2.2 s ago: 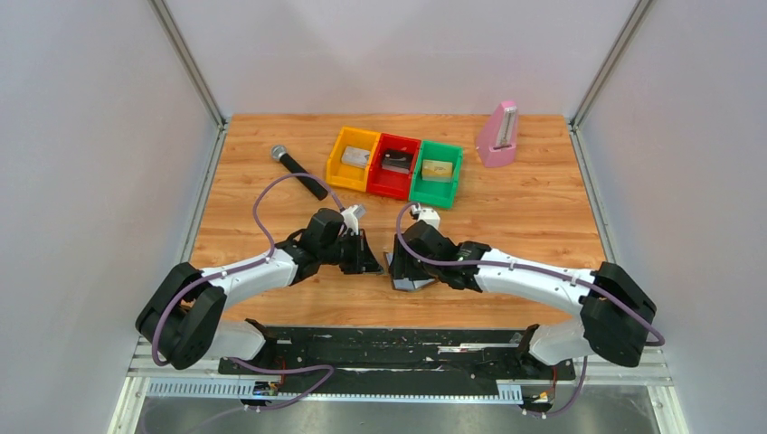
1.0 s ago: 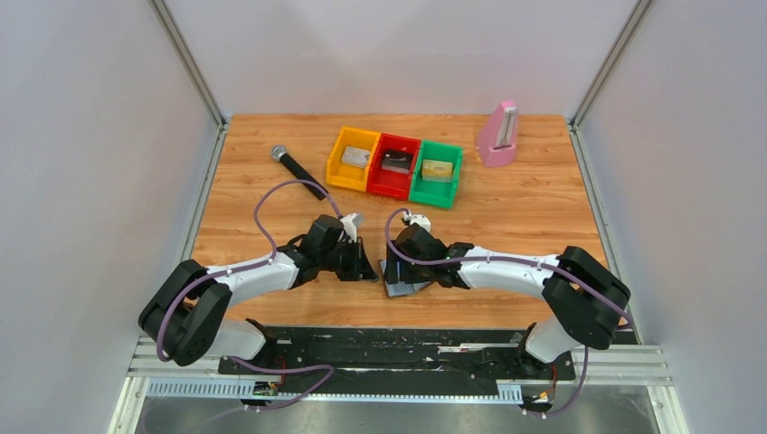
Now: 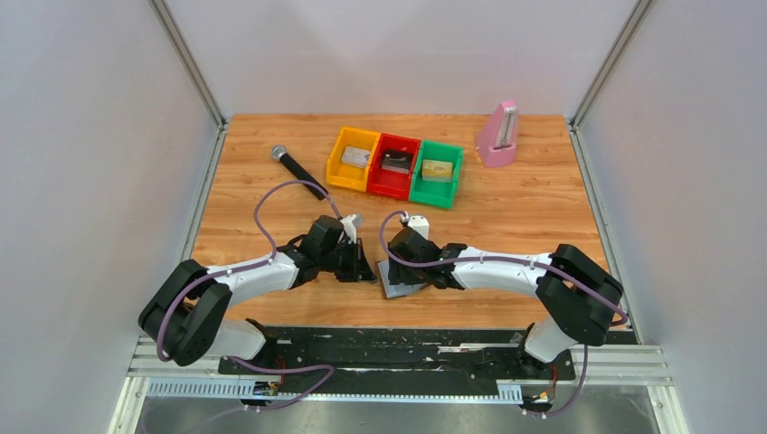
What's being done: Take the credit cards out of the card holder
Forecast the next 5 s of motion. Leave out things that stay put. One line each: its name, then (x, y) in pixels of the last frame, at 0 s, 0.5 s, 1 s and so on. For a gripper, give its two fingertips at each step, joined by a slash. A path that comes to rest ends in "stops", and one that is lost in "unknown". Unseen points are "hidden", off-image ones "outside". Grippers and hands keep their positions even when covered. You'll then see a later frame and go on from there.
robot's right gripper: (391, 275)/(410, 274) (403, 275)/(421, 273) (423, 271)/(441, 271) (417, 258)/(435, 259) (392, 269)/(410, 268) (390, 277)/(409, 276) (388, 279)/(408, 277) (388, 278)/(408, 276) (387, 280)/(408, 277) (392, 278)/(411, 275) (396, 276)/(415, 274)

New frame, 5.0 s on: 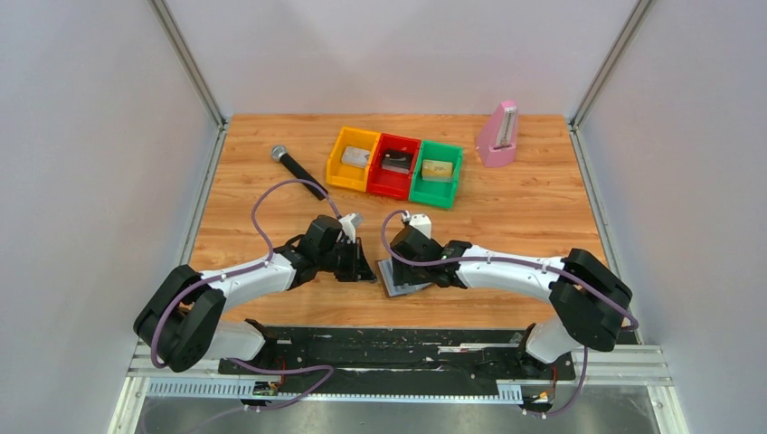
robot's left gripper: (376, 278)/(376, 278) (373, 279)/(373, 279) (365, 272)/(367, 272) (374, 263)/(379, 263) (389, 262)/(392, 262) (388, 269)/(392, 268) (391, 268)/(398, 266) (398, 268)/(404, 267) (401, 268)/(403, 267) (400, 267)/(400, 267) (387, 267)/(387, 267)
robot's right gripper: (396, 276)/(415, 274) (404, 273)/(424, 271) (420, 275)/(440, 274) (408, 257)/(421, 256) (395, 260)/(404, 259) (409, 268)/(417, 268) (415, 275)/(422, 275) (415, 273)/(422, 273) stops

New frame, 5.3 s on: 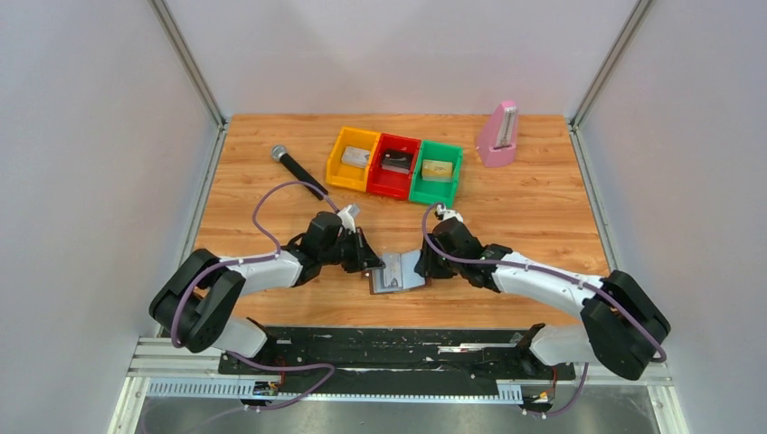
silver credit card: (393, 271) (390, 271) (389, 270) (390, 267) (391, 262) (389, 262) (387, 265) (383, 262) (357, 203) (349, 160) (356, 147)
robot's left gripper: (384, 264)/(384, 264) (382, 264)/(382, 264) (383, 262)/(383, 262) (383, 259)/(383, 259) (382, 258)/(382, 257) (371, 252)/(382, 250) (376, 258)/(385, 257) (380, 257)/(380, 257) (347, 203)/(347, 203) (336, 147)/(336, 147) (348, 138)/(348, 138)
robot's right gripper: (416, 269)/(425, 269) (398, 262)/(416, 260) (385, 269)/(408, 266) (380, 272)/(405, 269) (384, 269)/(400, 266) (390, 276)/(405, 267) (390, 283)/(404, 272) (388, 284)/(405, 271) (392, 277)/(410, 269) (392, 275)/(410, 269) (390, 269)/(409, 263)

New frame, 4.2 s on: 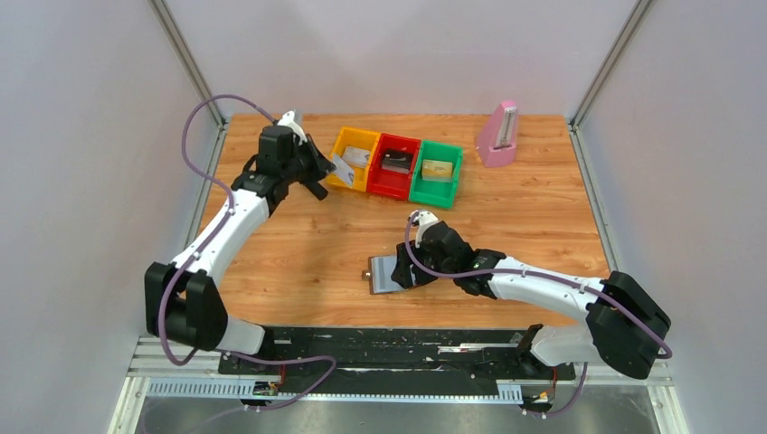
silver credit card: (343, 170) (355, 151) (357, 144) (358, 148) (358, 150) stops
robot's left gripper: (334, 166)/(334, 166) (343, 144)/(343, 144) (349, 136)/(349, 136) (352, 142)/(352, 142) (351, 142)/(354, 140) (347, 138)/(354, 134) (344, 144)/(352, 141) (334, 170)/(343, 167) (346, 248)/(358, 246) (359, 269)/(372, 269) (362, 274)/(369, 274)
robot's right gripper: (393, 277)/(411, 270) (391, 272)/(409, 266) (390, 266)/(408, 260) (391, 262)/(410, 256) (392, 260)/(412, 255) (393, 259)/(413, 254) (393, 257)/(413, 253) (392, 260)/(408, 259) (390, 269)/(406, 269) stops

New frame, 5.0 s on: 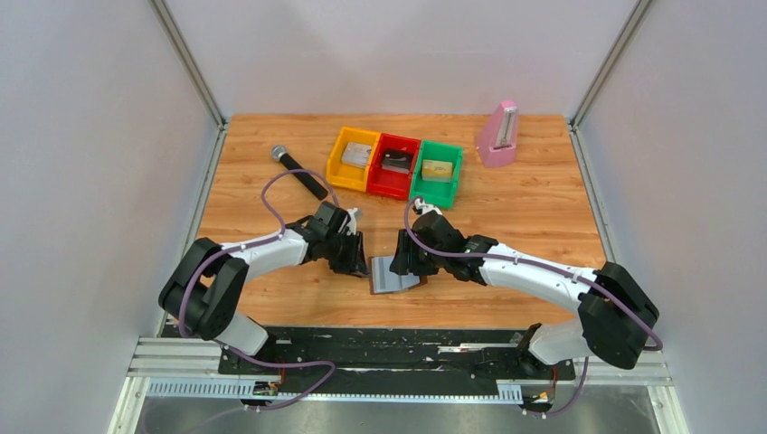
robot's right gripper: (392, 268)/(408, 268) (389, 271)/(410, 271) (388, 278)/(410, 277) (385, 279)/(409, 278) (391, 277)/(411, 276) (399, 274)/(419, 273) (400, 272)/(425, 271) (401, 270)/(429, 269) (403, 267)/(431, 266) stops

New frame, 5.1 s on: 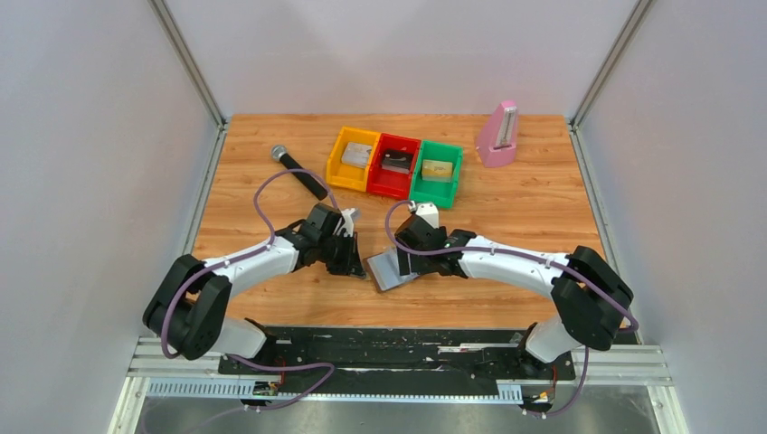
robot's left gripper: (365, 275)/(365, 275) (358, 265)/(361, 265) (366, 255)/(372, 255) (384, 257)/(386, 257) (380, 265)/(382, 265) (379, 266)/(381, 265) (379, 266)/(381, 266) (379, 266)/(381, 265) (376, 265)/(379, 265) (359, 263)/(362, 263) (340, 256)/(344, 254)
robot's right gripper: (405, 266)/(431, 262) (387, 270)/(409, 266) (383, 269)/(404, 265) (398, 262)/(417, 260) (400, 265)/(419, 264) (400, 266)/(419, 264) (396, 266)/(414, 264) (392, 263)/(410, 261) (383, 265)/(400, 263) (370, 260)/(387, 258) (359, 259)/(377, 257)

